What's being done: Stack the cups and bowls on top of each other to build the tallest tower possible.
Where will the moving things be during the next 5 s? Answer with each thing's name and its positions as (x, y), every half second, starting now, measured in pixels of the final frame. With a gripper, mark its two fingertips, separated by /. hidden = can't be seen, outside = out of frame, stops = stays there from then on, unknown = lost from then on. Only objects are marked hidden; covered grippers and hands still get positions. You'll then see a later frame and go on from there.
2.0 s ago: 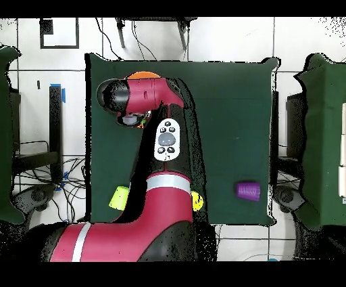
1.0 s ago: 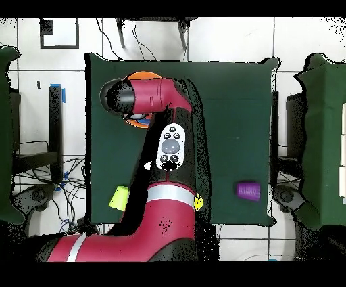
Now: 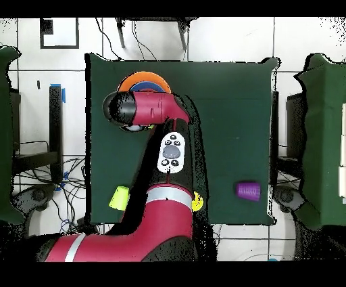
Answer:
green cup: (146, 119) (146, 118) (143, 110) hidden hidden hidden hidden hidden hidden hidden hidden
gripper: (146, 113)/(146, 113) (143, 113)/(143, 113) (137, 105)/(137, 105) (136, 101)/(136, 101) (139, 104)/(139, 104) (141, 107)/(141, 107) (139, 107)/(139, 107) (135, 107)/(140, 107) (133, 108)/(143, 109) (134, 109)/(144, 111) (130, 111)/(140, 112)

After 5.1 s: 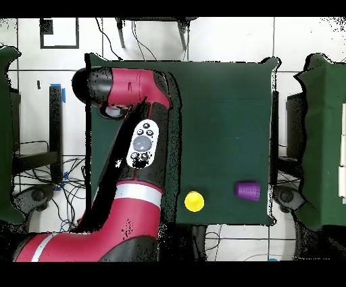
gripper: (129, 110)/(140, 112) (125, 103)/(137, 105) (132, 115)/(144, 118) (142, 141)/(154, 145) (153, 156)/(164, 160) (152, 163)/(163, 166) (152, 162)/(163, 165) (152, 164)/(163, 167) (152, 169)/(162, 171) (149, 170)/(160, 172) (145, 167)/(155, 170)

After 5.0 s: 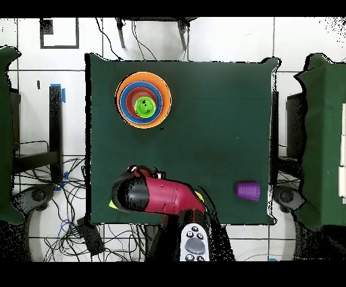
red cup: hidden hidden (147, 189) (147, 189) (147, 189) (147, 189) (147, 188) (145, 180) (143, 166) (138, 144) (129, 125)
gripper: (143, 168)/(154, 171) (141, 174)/(152, 175) (143, 180)/(153, 181) (147, 184)/(157, 185) (151, 188)/(161, 189) (155, 190)/(160, 191) (156, 188)/(157, 188) (152, 179)/(152, 179) (154, 166)/(154, 166) (149, 143)/(149, 143) (140, 125)/(140, 125)

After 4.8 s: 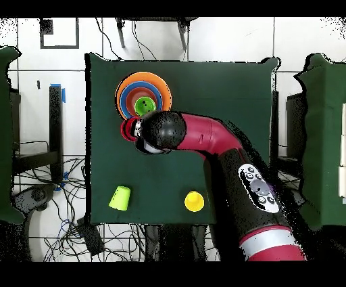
red cup: (132, 129) (125, 118) (122, 105) (127, 90) (137, 82) (147, 83) (162, 87) (163, 90) (162, 96) (158, 106) (153, 110)
gripper: (143, 130)/(143, 130) (136, 120)/(136, 120) (136, 104)/(136, 104) (144, 89)/(144, 89) (151, 81)/(151, 81) (159, 83)/(159, 83) (172, 88)/(172, 88) (174, 92)/(174, 92) (171, 99)/(171, 99) (166, 109)/(166, 109) (162, 113)/(162, 113)

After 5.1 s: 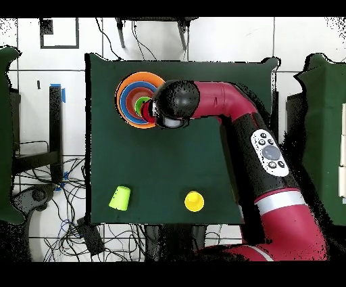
red cup: (152, 111) (145, 109) (141, 110) (139, 112) (140, 111) (143, 109) stops
gripper: (161, 113)/(161, 113) (155, 108)/(155, 108) (149, 111)/(149, 111) (147, 113)/(147, 113) (149, 114)/(149, 114) (144, 114)/(155, 114) (144, 113)/(155, 113) (153, 117)/(164, 117) (191, 136)/(203, 137) (199, 158)/(210, 157) (186, 175)/(197, 174)

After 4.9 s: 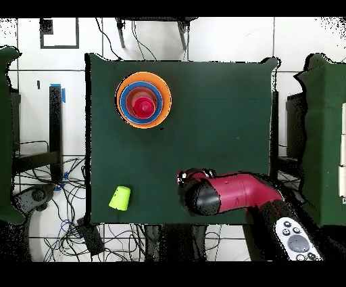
yellow cup: hidden hidden (194, 201) (194, 201) (194, 201) (194, 201) (194, 201) (195, 197) (196, 193) (196, 186) (192, 179)
gripper: (187, 172)/(198, 171) (185, 184)/(196, 182) (189, 191)/(200, 190) (188, 197)/(198, 196) (188, 202)/(198, 201) (190, 203)/(190, 203) (190, 202)/(190, 202) (193, 196)/(193, 196) (190, 191)/(200, 190) (191, 187)/(201, 185) (193, 177)/(203, 177)

